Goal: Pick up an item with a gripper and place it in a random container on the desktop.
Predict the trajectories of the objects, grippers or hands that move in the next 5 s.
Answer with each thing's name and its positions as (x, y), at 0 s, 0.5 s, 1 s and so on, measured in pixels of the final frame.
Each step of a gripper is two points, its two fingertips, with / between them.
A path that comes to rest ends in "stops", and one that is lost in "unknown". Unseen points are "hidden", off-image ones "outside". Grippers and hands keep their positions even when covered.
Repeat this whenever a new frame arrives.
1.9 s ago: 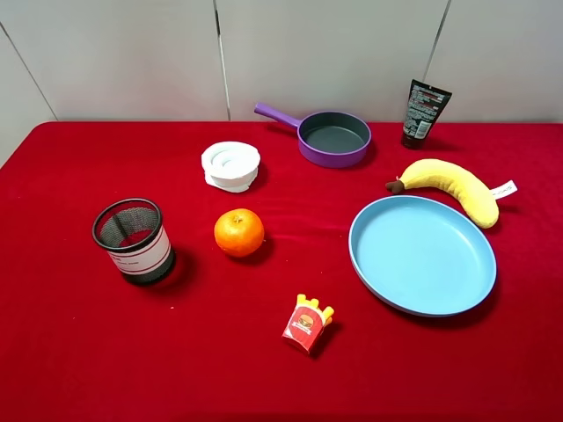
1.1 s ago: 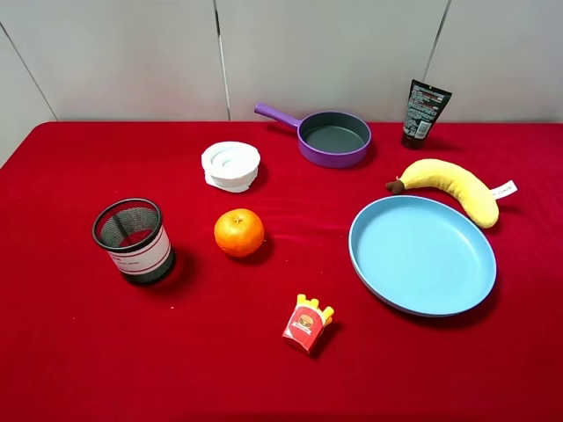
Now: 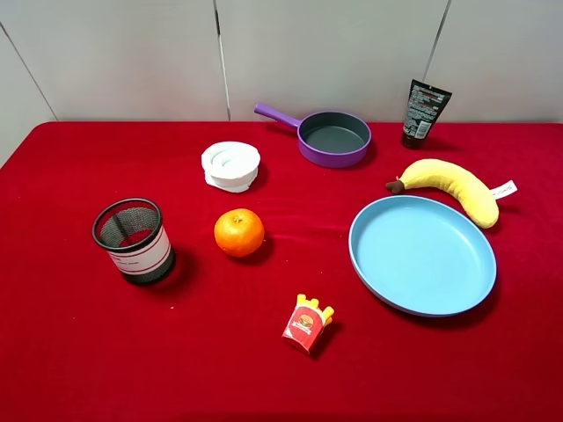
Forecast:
black robot gripper: outside outside outside (528, 162)/(525, 151) (509, 144)/(507, 134) (476, 112)/(475, 103) (446, 82)/(446, 75) (433, 68)/(435, 60) (438, 70)/(439, 61) (429, 81)/(432, 70) (420, 91)/(424, 79)

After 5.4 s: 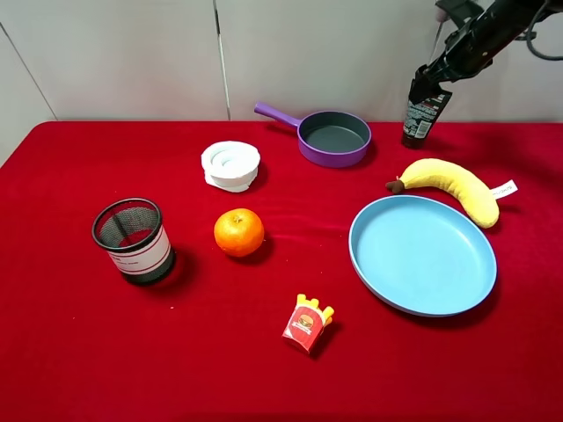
black cosmetic tube: (424, 113) (424, 113) (424, 113) (424, 113) (425, 113) (426, 113) (426, 99) (422, 82) (392, 64) (330, 64) (269, 64)
black robot gripper: (412, 100)/(417, 86) (407, 113)/(418, 95) (407, 119)/(420, 102) (411, 117)/(420, 105) (417, 115)/(422, 106) (422, 113)/(425, 108) (422, 100)/(425, 94) (418, 82)/(421, 77) (388, 64)/(393, 58) (327, 65)/(332, 58) (267, 66)/(271, 58)

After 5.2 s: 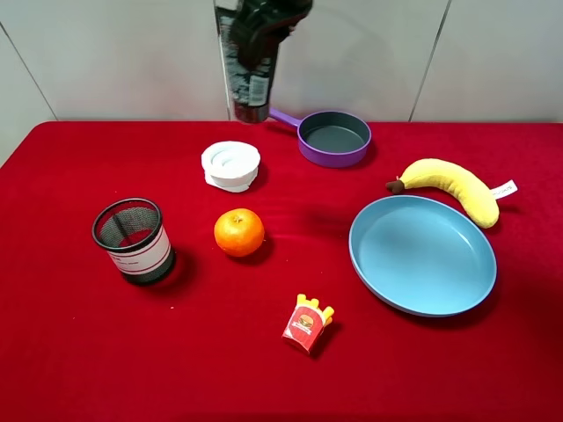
black cosmetic tube: (249, 64) (174, 85) (96, 92) (89, 138) (97, 177) (109, 198) (114, 203) (120, 220) (126, 234) stops
black robot gripper: (247, 66)/(252, 58) (173, 90)/(179, 82) (95, 101)/(103, 91) (86, 147)/(94, 137) (93, 184)/(101, 174) (106, 205)/(113, 196) (110, 207)/(118, 197) (104, 213)/(125, 189) (96, 228)/(141, 175) (107, 235)/(148, 178) (119, 242)/(156, 182)

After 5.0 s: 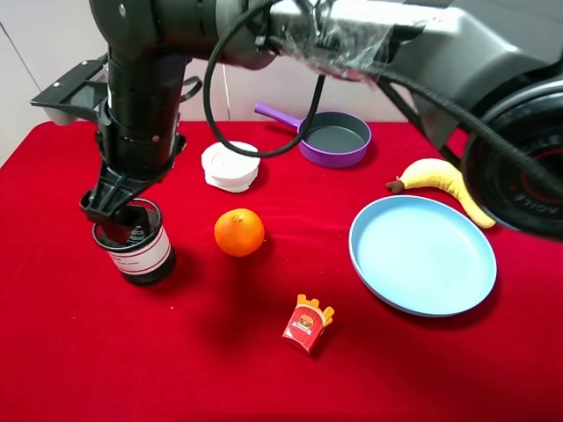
black robot gripper: (119, 242)/(156, 182) (139, 230)/(177, 164) (178, 243)/(213, 169) (255, 302)/(280, 217) (340, 370)/(359, 269) (416, 411)/(421, 288) (494, 420)/(479, 288) (528, 420)/(523, 260) outside outside outside

